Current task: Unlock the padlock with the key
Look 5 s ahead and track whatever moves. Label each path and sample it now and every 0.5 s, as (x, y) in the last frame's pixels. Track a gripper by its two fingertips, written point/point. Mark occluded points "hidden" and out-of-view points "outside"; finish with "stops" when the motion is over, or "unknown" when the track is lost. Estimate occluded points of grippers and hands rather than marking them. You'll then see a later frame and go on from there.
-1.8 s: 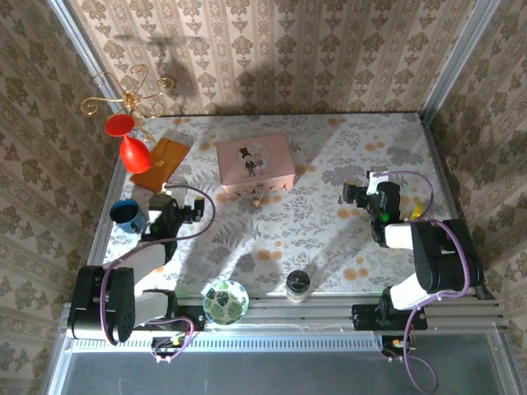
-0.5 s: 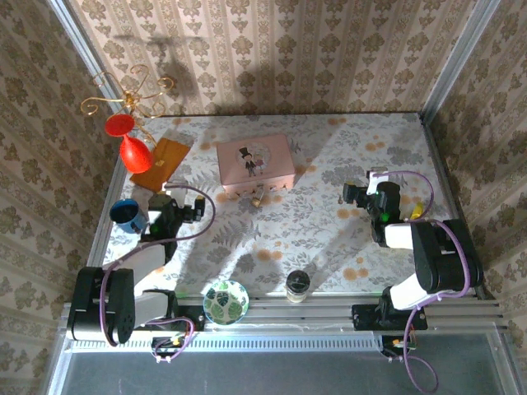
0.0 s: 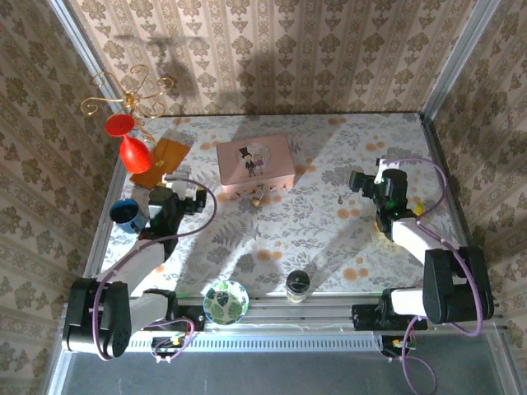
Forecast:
robot's left gripper: (169, 183)/(199, 187) (197, 179)/(224, 180) (231, 176)/(258, 180) (233, 176)/(260, 180) (233, 176)/(260, 179) (233, 177)/(260, 180) (233, 177)/(259, 180) (230, 176)/(256, 178) stops
robot's right gripper: (358, 172)/(387, 175) (336, 166)/(365, 171) (337, 190)/(355, 194) (334, 203)/(347, 205) (335, 200)/(345, 202) (339, 199)/(344, 201) (342, 202)/(343, 202) (339, 190)/(342, 191) (337, 207)/(345, 206) (341, 208)/(349, 207) (342, 208)/(346, 207)

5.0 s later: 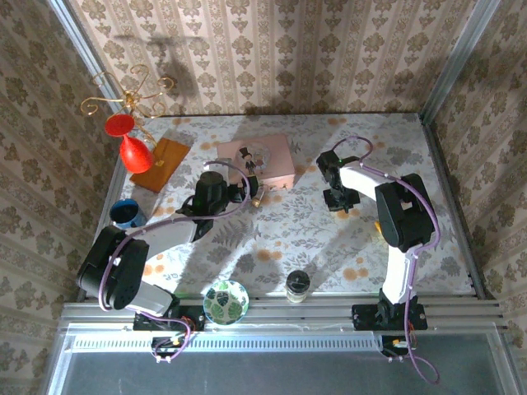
robot's left gripper: (227, 178)/(253, 177) (227, 179)/(253, 178) (219, 173)/(244, 171) (225, 174)/(247, 180) (250, 174)/(266, 191) (270, 175)/(279, 189) (274, 173)/(281, 181) (274, 173)/(277, 177) (273, 178)/(273, 179) (267, 178)/(278, 194) (270, 173)/(278, 185)
robot's right gripper: (342, 208)/(345, 207) (341, 208)/(342, 207) (321, 191)/(321, 191) (287, 175)/(288, 175) (277, 176)/(278, 176) (273, 179)/(273, 178) stops

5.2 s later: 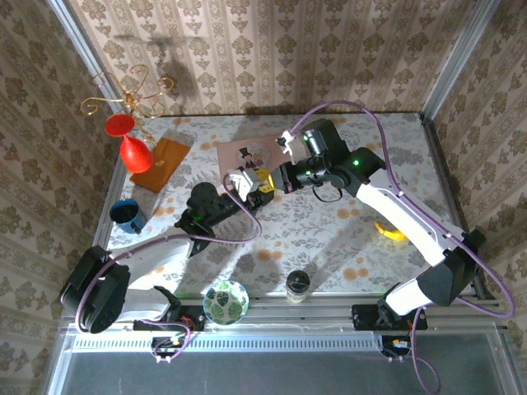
small silver key: (266, 180) hidden hidden (259, 208) (257, 222) (258, 221) (259, 219) (259, 218) (259, 215) (261, 209) (280, 204)
robot's left gripper: (271, 173)/(277, 182) (270, 176)/(274, 181) (264, 180)/(264, 181) (257, 216)/(258, 217) (254, 224)/(254, 225) (255, 223)/(255, 224) (255, 218)/(255, 218) (255, 220)/(255, 221) (255, 220)/(255, 220) (237, 190)/(250, 218) (222, 185)/(250, 192)
robot's right gripper: (271, 181)/(271, 180) (270, 181)/(271, 180) (273, 181)/(280, 179) (282, 192)/(287, 185) (267, 209)/(270, 202) (258, 215)/(260, 209) (258, 216)/(260, 212) (258, 213)/(259, 210) (259, 213)/(259, 212) (270, 201)/(270, 201) (294, 193)/(294, 193)

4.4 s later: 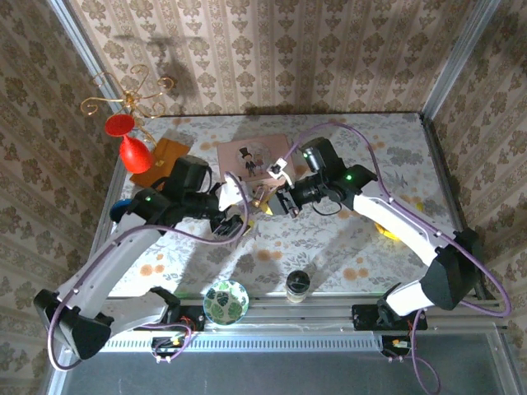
small silver key: (258, 211) (276, 205) (295, 199) (307, 195) stops
robot's left gripper: (246, 202)/(252, 223) (222, 178)/(248, 195) (229, 190)/(257, 192) (244, 189)/(270, 194) (247, 196)/(268, 200) (249, 195)/(266, 197) (250, 191)/(263, 193) (251, 196)/(261, 197) stops
robot's right gripper: (263, 207)/(263, 207) (286, 195)/(286, 195) (309, 194)/(310, 194) stops

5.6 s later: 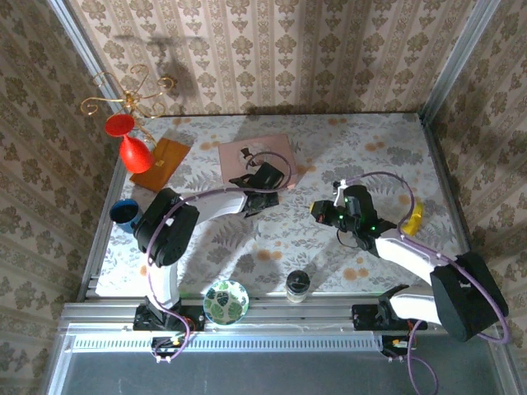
brass padlock: hidden hidden (286, 200) (291, 198) (294, 197) (294, 196) (294, 196) (294, 195) (295, 193) stops
small silver key: (307, 206) (304, 209) (299, 211) (298, 204) (298, 201) (299, 201) (300, 200) (299, 198) stops
robot's left gripper: (263, 198)/(270, 197) (273, 199)/(280, 196) (283, 196)/(289, 193) (288, 194)/(294, 190) (291, 193)/(295, 189) (291, 193)/(296, 188) (291, 193)/(296, 188) (291, 192)/(295, 187) (292, 190)/(293, 188) (292, 188)/(293, 188) (293, 185)/(293, 185)
robot's right gripper: (312, 206)/(312, 207) (308, 209)/(308, 209) (303, 210)/(304, 210) (303, 204)/(303, 205) (301, 202)/(302, 202) (304, 203)/(304, 203) (304, 202)/(304, 202) (303, 200)/(304, 200) stops

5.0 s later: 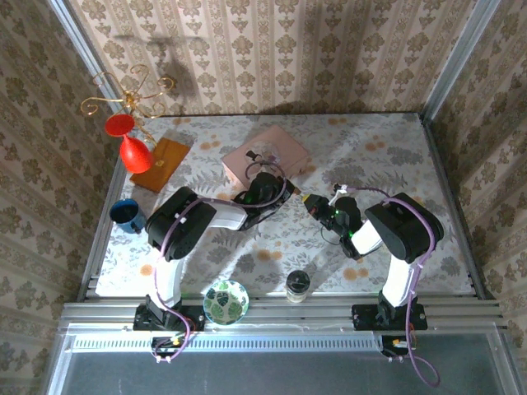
pink box with cartoon lid: (266, 161) (268, 157) (270, 152) (276, 157) stops
small silver key: (301, 195) (305, 192) (308, 189) (313, 200) (326, 189) (338, 194) (339, 196) (338, 197) (338, 200) (335, 205) (329, 213)
robot's left gripper: (293, 186)/(293, 185) (297, 180)/(297, 180) (298, 178)/(298, 178) (297, 185)/(300, 183) (295, 189)/(303, 183) (292, 198)/(306, 192) (288, 196)/(306, 190) (286, 193)/(301, 189) (288, 192)/(300, 189) (292, 191)/(298, 189) (292, 196)/(298, 194)
robot's right gripper: (305, 197)/(305, 197) (311, 191)/(311, 191) (312, 189)/(312, 189) (316, 203)/(316, 203) (327, 190)/(328, 191) (345, 193)/(345, 193) (344, 197)/(345, 197) (344, 197)/(344, 197) (343, 200)/(344, 201) (341, 201)/(342, 202) (332, 213)/(332, 213)

